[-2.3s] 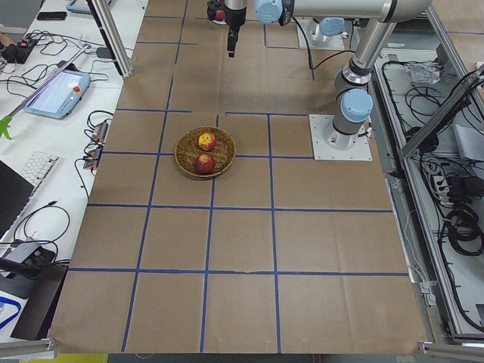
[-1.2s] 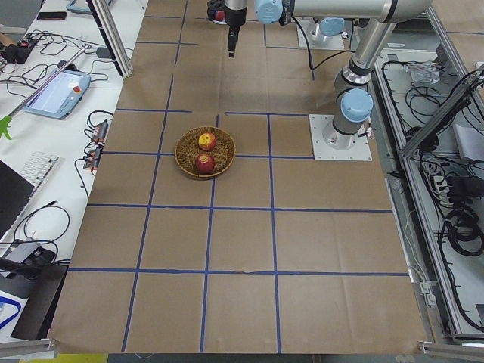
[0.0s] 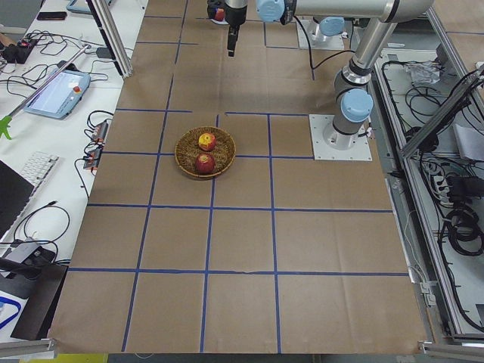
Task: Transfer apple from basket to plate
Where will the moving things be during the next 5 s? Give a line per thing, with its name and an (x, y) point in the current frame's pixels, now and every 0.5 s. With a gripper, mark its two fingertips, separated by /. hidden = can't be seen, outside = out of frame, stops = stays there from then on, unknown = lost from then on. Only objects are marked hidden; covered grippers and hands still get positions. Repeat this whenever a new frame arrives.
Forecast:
yellow-red apple: (207, 141) (207, 141) (207, 141) (207, 141) (207, 141) (207, 141) (209, 130) (212, 108) (215, 85) (219, 72) (223, 69)
robot's left gripper: (231, 57)/(234, 42) (228, 80)/(232, 64) (219, 122)/(225, 106) (207, 143)/(213, 127) (202, 149)/(209, 133) (204, 150)/(210, 135) (205, 147)/(209, 137) (201, 126)/(205, 118) (210, 90)/(212, 82) (220, 74)/(222, 67) (223, 75)/(224, 68)

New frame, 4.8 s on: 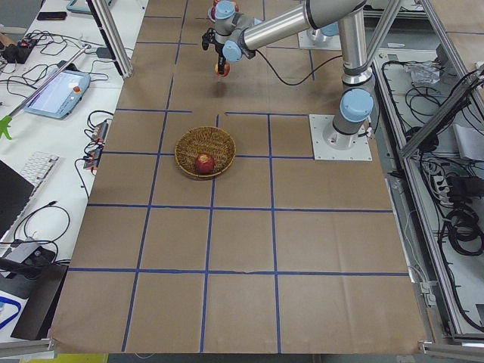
robot's left gripper: (222, 74)/(224, 67) (224, 76)/(225, 69) (223, 78)/(226, 68) (217, 72)/(220, 60) (214, 53)/(219, 40) (226, 49)/(232, 34) (235, 52)/(240, 37) stops
robot's right gripper: outside outside outside outside outside outside (221, 16)/(223, 5) (216, 46)/(218, 34) (219, 67)/(221, 55) (220, 74)/(222, 63) (221, 75)/(222, 67)

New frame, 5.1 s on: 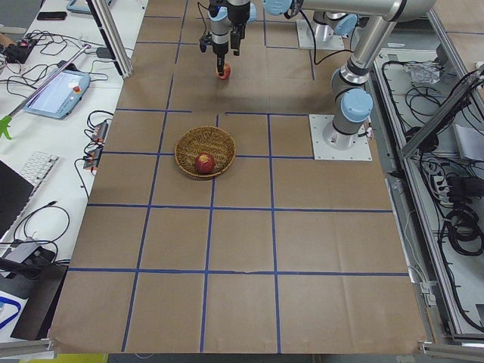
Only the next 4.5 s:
robot's right gripper: (221, 75)/(222, 67) (216, 64)/(218, 58) (212, 28)/(214, 23) outside outside (221, 0)/outside (221, 1)/outside outside outside outside

